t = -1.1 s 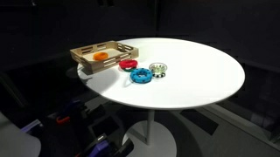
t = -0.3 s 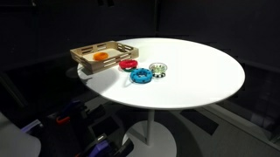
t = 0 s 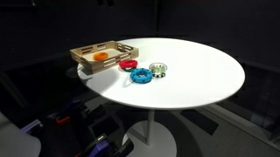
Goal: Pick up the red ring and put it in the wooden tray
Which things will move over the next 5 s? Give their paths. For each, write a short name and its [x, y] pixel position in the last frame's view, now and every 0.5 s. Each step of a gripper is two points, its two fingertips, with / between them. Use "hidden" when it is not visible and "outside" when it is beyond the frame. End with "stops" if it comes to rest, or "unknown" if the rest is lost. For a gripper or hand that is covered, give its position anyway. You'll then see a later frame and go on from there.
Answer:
gripper: [111, 7]/[103, 7] [115, 12]/[106, 12] [121, 22]/[112, 21] [127, 39]/[119, 37] [132, 53]/[125, 50] [135, 59]/[127, 56] [136, 61]/[128, 58] [137, 64]/[129, 62] [137, 67]/[130, 65] [136, 67]/[132, 66] [136, 68]/[133, 67]

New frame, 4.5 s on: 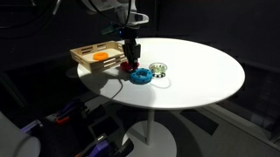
red ring: [130, 66] [131, 64] [133, 61] [129, 51] [124, 43] [115, 44] [107, 48] [105, 55] stops
gripper: [136, 67]/[132, 66] [136, 68]/[133, 67] [138, 63]/[135, 63] [139, 50]/[136, 50] [129, 44]/[127, 43] [119, 44]/[117, 44] [112, 47]/[109, 47] [111, 48]/[105, 48] [116, 46]/[108, 46] [114, 37]/[105, 35] [116, 18]/[106, 18]

